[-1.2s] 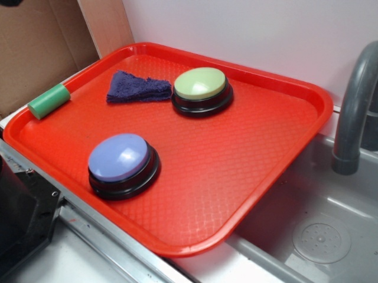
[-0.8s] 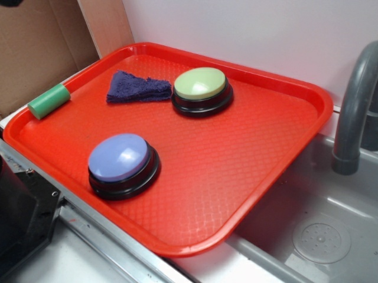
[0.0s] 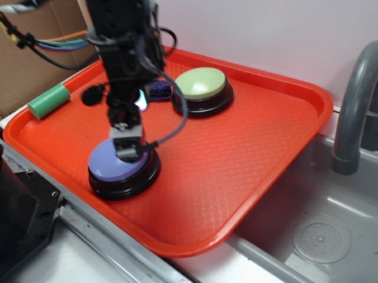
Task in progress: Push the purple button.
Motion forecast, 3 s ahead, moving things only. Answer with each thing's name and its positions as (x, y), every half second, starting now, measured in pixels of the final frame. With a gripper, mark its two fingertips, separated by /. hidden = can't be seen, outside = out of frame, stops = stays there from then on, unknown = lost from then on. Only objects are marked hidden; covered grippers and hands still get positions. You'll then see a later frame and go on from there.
robot's right gripper: (142, 111)/(140, 149) (127, 138)/(129, 175) (123, 145)/(132, 180) (113, 116)/(120, 150) (110, 97)/(116, 128) (103, 86)/(110, 116) (93, 72)/(102, 102)

